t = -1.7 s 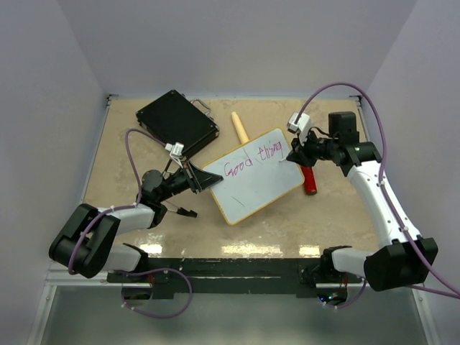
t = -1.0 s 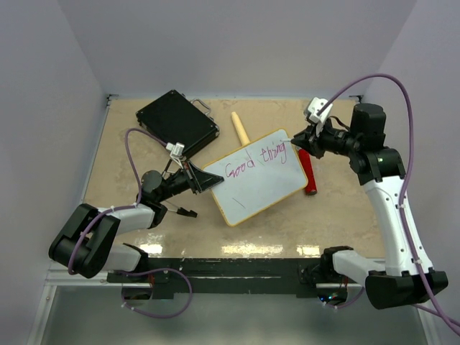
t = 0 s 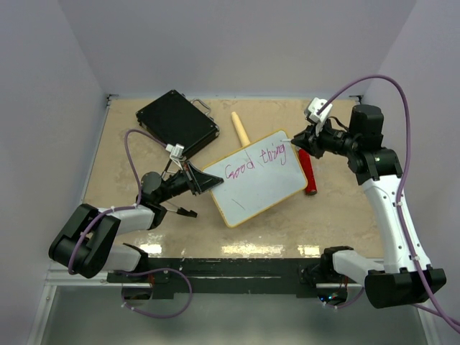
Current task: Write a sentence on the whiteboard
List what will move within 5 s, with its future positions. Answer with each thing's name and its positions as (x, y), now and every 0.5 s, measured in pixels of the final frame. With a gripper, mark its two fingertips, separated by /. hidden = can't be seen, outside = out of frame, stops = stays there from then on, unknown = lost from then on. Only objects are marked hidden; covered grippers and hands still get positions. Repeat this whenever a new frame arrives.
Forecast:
yellow-framed whiteboard: (255, 178) (255, 178) (255, 178) (255, 178) (255, 178) (254, 178) (254, 178) (254, 178) (255, 165) (256, 151) (256, 143)
white marker pen: (294, 140) (296, 140) (298, 140) (299, 140) (298, 142) (297, 143) (297, 144) (299, 147) (294, 148) (288, 149) (284, 151)
robot's left gripper: (222, 178)/(223, 178) (222, 178)/(223, 178) (222, 178)/(223, 179) (222, 178)/(223, 178) (222, 178)/(222, 179) (222, 178)/(222, 178) (222, 178)/(222, 178) (222, 178)/(222, 178) (222, 178)/(222, 178) (226, 160)/(226, 160) (228, 146)/(229, 146)
robot's right gripper: (294, 139)/(295, 137) (293, 140)/(295, 138) (300, 134)/(302, 132) (298, 140)/(299, 138) (297, 141)/(299, 139) (295, 142)/(297, 140) (296, 144)/(297, 142) (297, 147)/(299, 145) (294, 146)/(296, 143) (289, 151)/(290, 148) (284, 149)/(285, 147)

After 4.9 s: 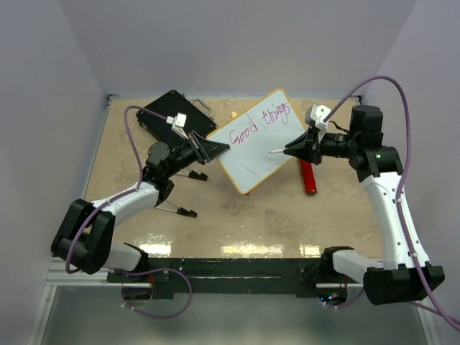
yellow-framed whiteboard: (257, 141) (255, 148) (254, 153) (255, 154) (256, 155) (257, 155) (260, 156) stops
white marker pen: (284, 150) (283, 151) (282, 154) (277, 159) (271, 163) (265, 168) (259, 167) (256, 166) stops
robot's left gripper: (228, 145)/(229, 145) (229, 155)/(230, 155) (227, 156)/(227, 156) (229, 162)/(230, 162) (230, 162)/(230, 162) (230, 160)/(230, 160) (232, 160)/(232, 160) stops
robot's right gripper: (285, 149)/(286, 146) (285, 151)/(285, 148) (284, 153)/(285, 150) (278, 159)/(278, 157) (270, 164)/(270, 162) (266, 167)/(266, 164) (256, 170)/(257, 167) (255, 163)/(255, 161) stops

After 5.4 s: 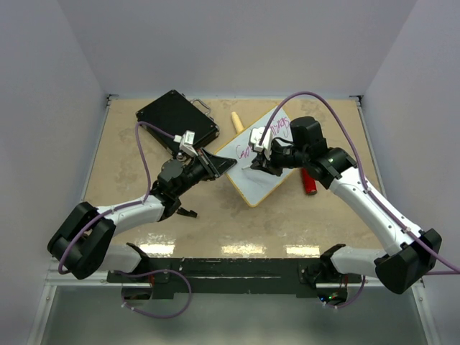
white marker pen: (254, 166) (253, 168) (252, 170) (253, 173) (256, 174) (255, 168) (257, 167) (257, 172) (257, 167) (264, 159) (262, 165)
robot's right gripper: (252, 165)/(253, 162) (251, 166)/(252, 163) (249, 168)/(249, 165) (252, 174)/(252, 171) (255, 172)/(256, 170) (254, 165)/(255, 163) (256, 165)/(257, 162) (256, 172)/(256, 169) (253, 165)/(253, 162) (262, 157)/(262, 154) (261, 163)/(261, 161)

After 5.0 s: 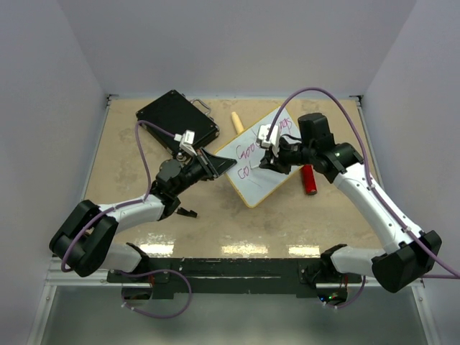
white marker pen: (262, 165) (262, 165) (262, 161) (263, 162) (262, 158) (266, 160) (268, 159) (269, 158) stops
robot's right gripper: (261, 164)/(261, 162) (260, 164)/(261, 161) (260, 158)/(261, 155) (262, 163)/(263, 160) (261, 156)/(261, 153) (264, 159)/(265, 156) (267, 158)/(267, 155) (267, 154)/(268, 151) stops

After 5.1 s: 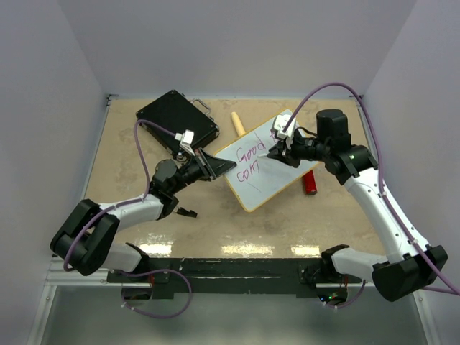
robot's right gripper: (269, 153)/(270, 151) (269, 153)/(270, 150) (270, 156)/(271, 153) (269, 156)/(270, 153) (270, 158)/(271, 155) (272, 162)/(272, 160) (272, 154)/(273, 151) (273, 158)/(274, 156) (271, 157)/(272, 155) (271, 151)/(272, 148) (274, 153)/(275, 151)

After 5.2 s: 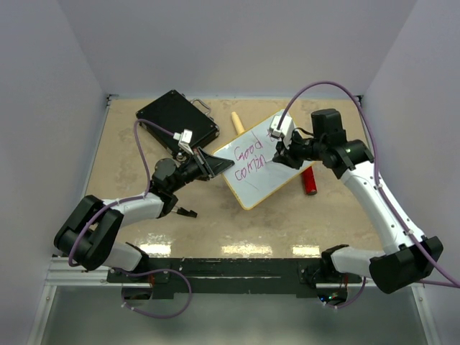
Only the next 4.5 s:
yellow-framed whiteboard: (264, 159) (265, 160) (265, 160) (264, 160) (263, 159) (262, 159) (261, 159) (261, 161) (260, 165) (253, 156)
white marker pen: (276, 160) (278, 153) (278, 149) (276, 153) (275, 151) (275, 148) (278, 158) (276, 163) (288, 146) (300, 152)
robot's left gripper: (233, 161)/(233, 161) (233, 161)/(234, 161) (234, 162)/(234, 162) (233, 161)/(233, 161) (231, 160)/(232, 160) (231, 160)/(231, 160) (231, 161)/(231, 161) (231, 162)/(231, 162) (231, 164)/(231, 164) (225, 155)/(225, 155)
robot's right gripper: (275, 158)/(276, 155) (279, 151)/(280, 149) (277, 149)/(278, 146) (274, 152)/(275, 150) (276, 155)/(277, 153) (274, 147)/(275, 145) (276, 155)/(277, 152) (276, 166)/(276, 164) (288, 135)/(289, 132) (301, 153)/(302, 150)

